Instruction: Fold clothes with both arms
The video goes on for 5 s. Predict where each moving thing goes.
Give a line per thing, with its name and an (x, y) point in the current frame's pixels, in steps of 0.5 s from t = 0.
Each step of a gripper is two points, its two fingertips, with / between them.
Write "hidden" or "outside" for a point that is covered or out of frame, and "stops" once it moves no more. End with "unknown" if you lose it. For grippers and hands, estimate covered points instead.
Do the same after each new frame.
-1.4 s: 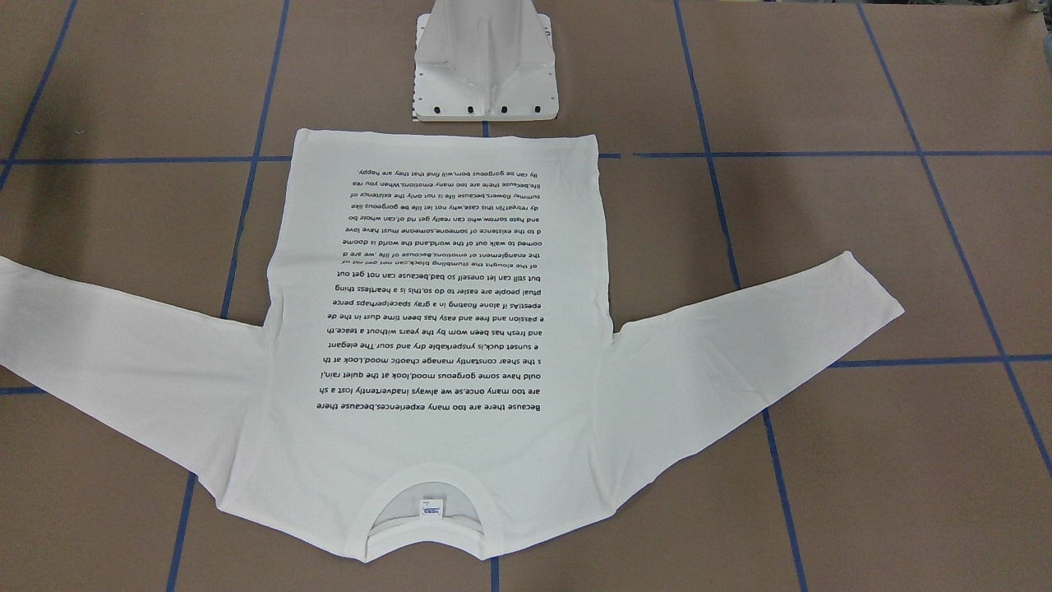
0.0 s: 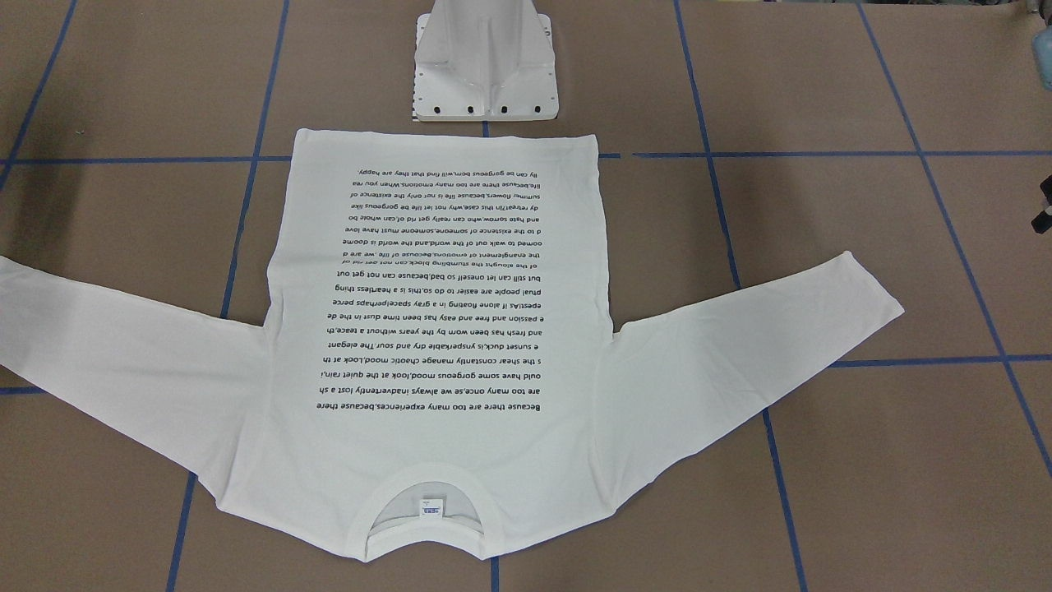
white long-sleeve shirt with text: (441, 345) (441, 345) (441, 345) (440, 345) (440, 346) (439, 347) (443, 347) (456, 347) (470, 347) stops
robot's left gripper: outside/(1038, 231) outside/(1028, 227) outside/(1027, 225) outside/(1028, 224) outside/(1028, 224) outside/(1027, 223) outside/(1027, 224) outside/(1026, 227) outside/(1025, 230) outside/(1028, 232) outside/(1012, 255)
robot's right gripper: outside outside outside outside outside outside (11, 310)/(9, 310) (262, 342)/(260, 342) (509, 344)/(508, 344) (587, 330)/(585, 330) (593, 336)/(586, 336)

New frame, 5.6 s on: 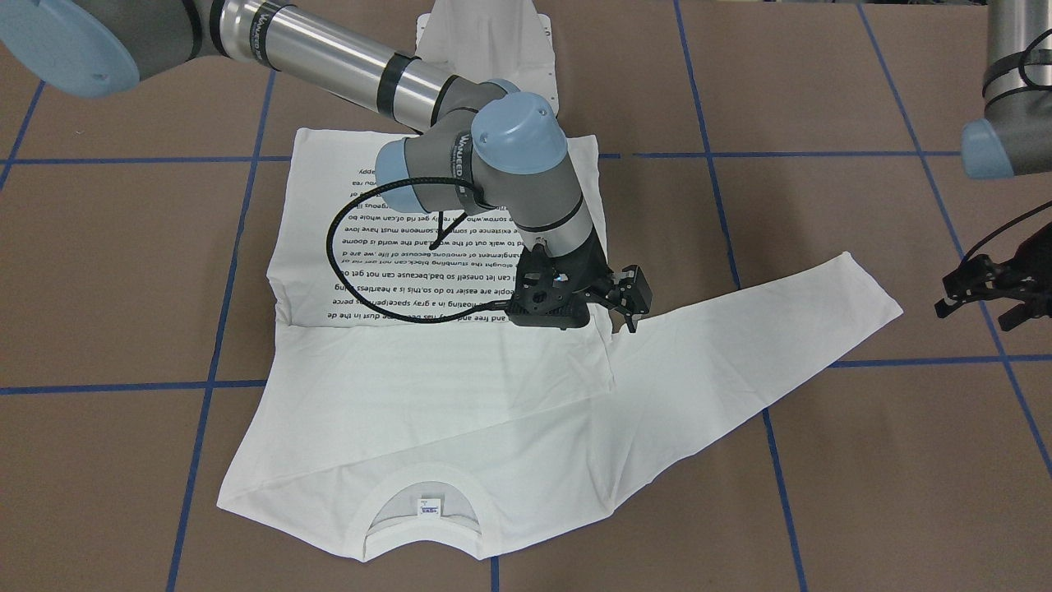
white long-sleeve shirt with text: (473, 347) (473, 347) (473, 347) (473, 347) (472, 347) (469, 347) (464, 347) (453, 346) (442, 345) (432, 344) (432, 344)
robot's left gripper: (1003, 326)/(942, 313) (936, 319)/(887, 314) (919, 315)/(878, 313) (906, 314)/(890, 314) (896, 314)/(895, 314) (863, 305)/(863, 305) (785, 309)/(785, 309) (609, 295)/(608, 294) (394, 282)/(393, 282) (289, 266)/(288, 266) (278, 270)/(277, 270)
robot's right gripper: (629, 329)/(566, 327) (554, 337)/(493, 334) (526, 345)/(466, 342) (526, 341)/(465, 339) (523, 342)/(463, 339) (437, 337)/(382, 334) (321, 336)/(268, 331) (220, 302)/(167, 298) (133, 285)/(75, 285) (109, 281)/(50, 280) (107, 282)/(48, 281)

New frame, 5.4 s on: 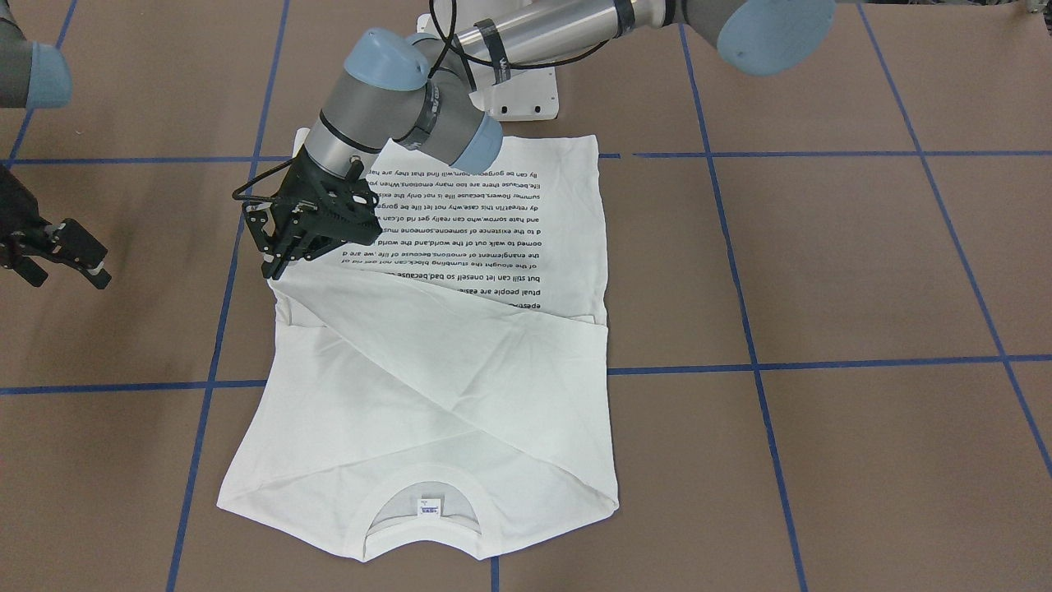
robot's left gripper: (269, 275)/(266, 275) (263, 265)/(224, 257) (347, 226)/(280, 213) (496, 172)/(432, 151) (560, 165)/(496, 143) (566, 167)/(501, 146) (570, 171)/(506, 151) (571, 171)/(508, 152) (572, 171)/(509, 152) (577, 173)/(514, 155) (589, 168)/(535, 163)
robot's right gripper: (105, 285)/(46, 283) (112, 280)/(55, 282) (184, 244)/(137, 242) (279, 200)/(244, 187) (319, 161)/(290, 141) (321, 152)/(296, 130) (320, 145)/(294, 124) (321, 140)/(296, 120) (315, 138)/(300, 125) (304, 134)/(303, 134) (305, 132)/(305, 132)

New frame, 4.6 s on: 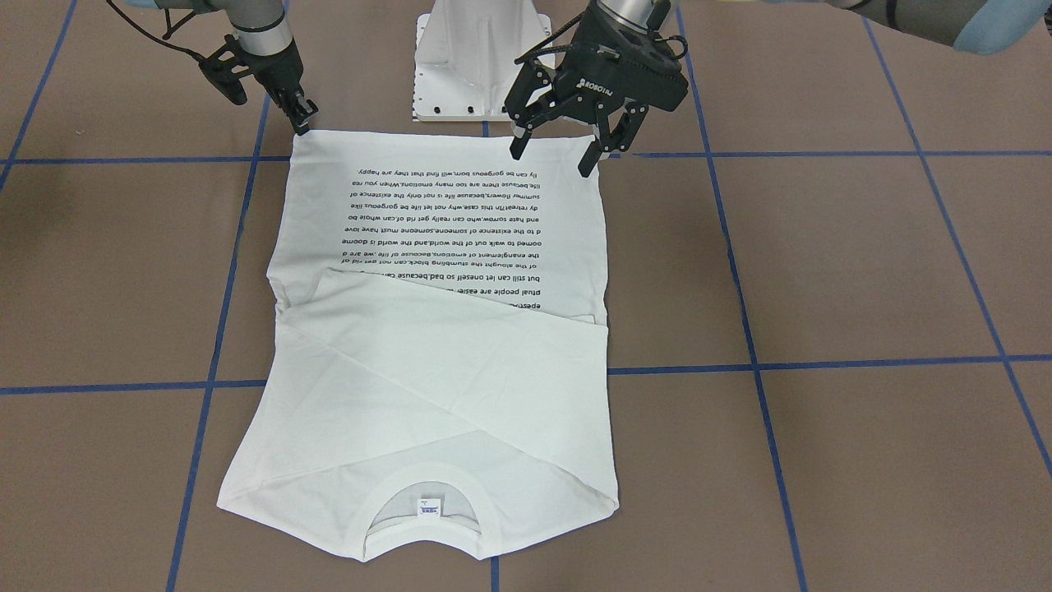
white long-sleeve shirt with text: (432, 344) (432, 344) (432, 344) (432, 344) (432, 344) (433, 342) (442, 326) (450, 311) (454, 309) (454, 317) (454, 331)
robot's left gripper: (579, 174)/(516, 157) (590, 164)/(538, 161) (594, 137)/(550, 141) (596, 127)/(559, 133) (597, 132)/(565, 138) (595, 139)/(576, 143) (589, 140)/(588, 140) (586, 88)/(586, 88) (584, 57)/(584, 58) (585, 93)/(584, 93) (604, 197)/(603, 197)
robot's right gripper: (303, 134)/(303, 134) (305, 131)/(305, 131) (305, 128)/(305, 128) (304, 128)/(304, 128) (304, 128)/(304, 128) (303, 129)/(303, 129) (303, 128)/(303, 128) (312, 109)/(312, 109) (314, 85)/(314, 84) (290, 109)/(289, 109) (284, 193)/(284, 193)

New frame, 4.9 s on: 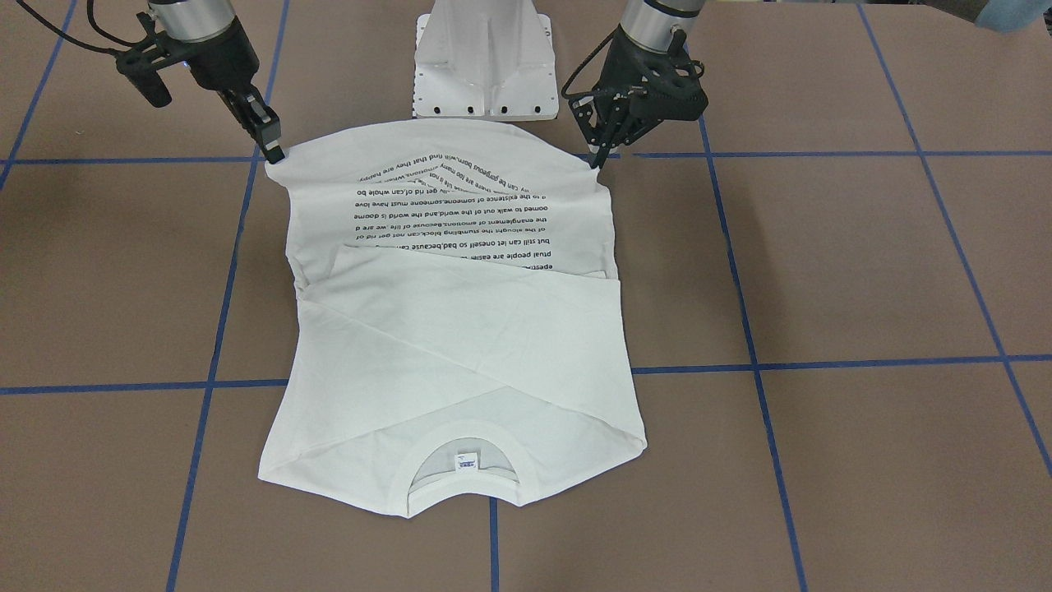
white long-sleeve shirt with text: (454, 322) (454, 351) (454, 373) (454, 376) (454, 380) (454, 381) (454, 381) (454, 381) (454, 381) (454, 381) (435, 352)
robot's left gripper: (594, 166)/(594, 166) (625, 274)/(624, 274) (631, 341)/(630, 341) (642, 380)/(641, 380) (644, 399)/(644, 399) (646, 413)/(646, 413) (657, 415)/(649, 415) (676, 410)/(638, 412) (685, 391)/(647, 392) stops
robot's right gripper: (278, 161)/(278, 161) (280, 259)/(280, 259) (261, 351)/(261, 350) (262, 428)/(261, 428) (260, 449)/(260, 448) (260, 457)/(260, 456) (264, 461)/(258, 454) (278, 415)/(263, 397) (300, 300)/(279, 278) (304, 284)/(287, 264) (294, 279)/(292, 276)

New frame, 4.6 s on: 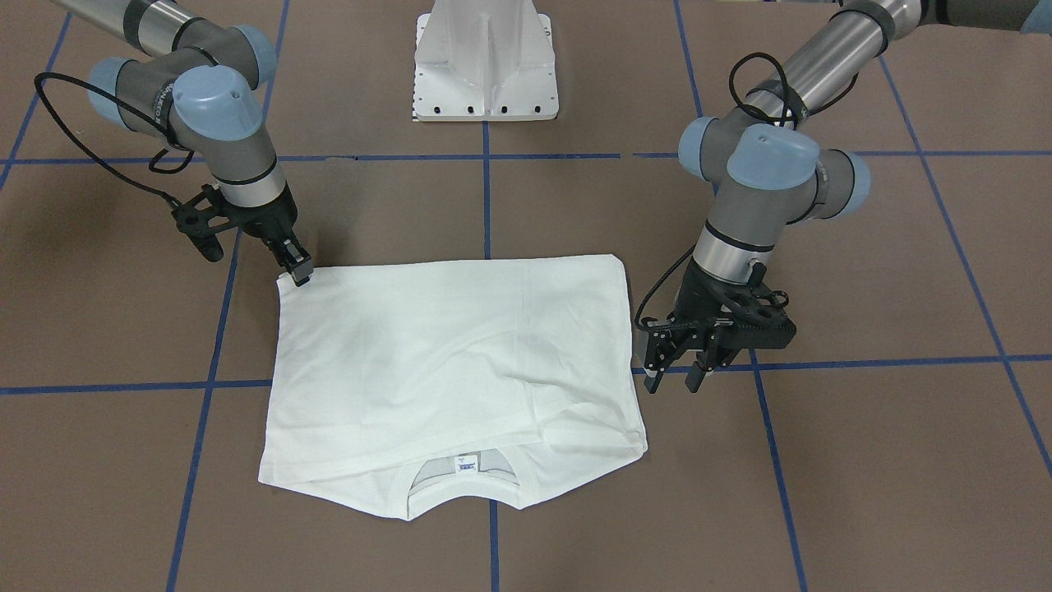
white long-sleeve shirt with text: (454, 381) (432, 348) (411, 314) (385, 265) (371, 224) (371, 224) (371, 224) (376, 226) (381, 229) (397, 248) (426, 289)
robot's left gripper: (688, 390)/(650, 390) (690, 390)/(651, 391) (691, 391)/(652, 391) (671, 373)/(631, 371) (658, 311)/(611, 303) (610, 234)/(562, 232) (567, 197)/(523, 201) (557, 210)/(519, 215) (546, 224)/(535, 226) (578, 278)/(577, 278) (595, 401)/(594, 402)
robot's right gripper: (304, 284)/(287, 265) (294, 279)/(292, 277) (294, 243)/(293, 243) (313, 108)/(313, 107) (334, 49)/(314, 40) (337, 133)/(298, 107) (316, 218)/(276, 193) (309, 228)/(269, 203) (308, 232)/(268, 207) stops

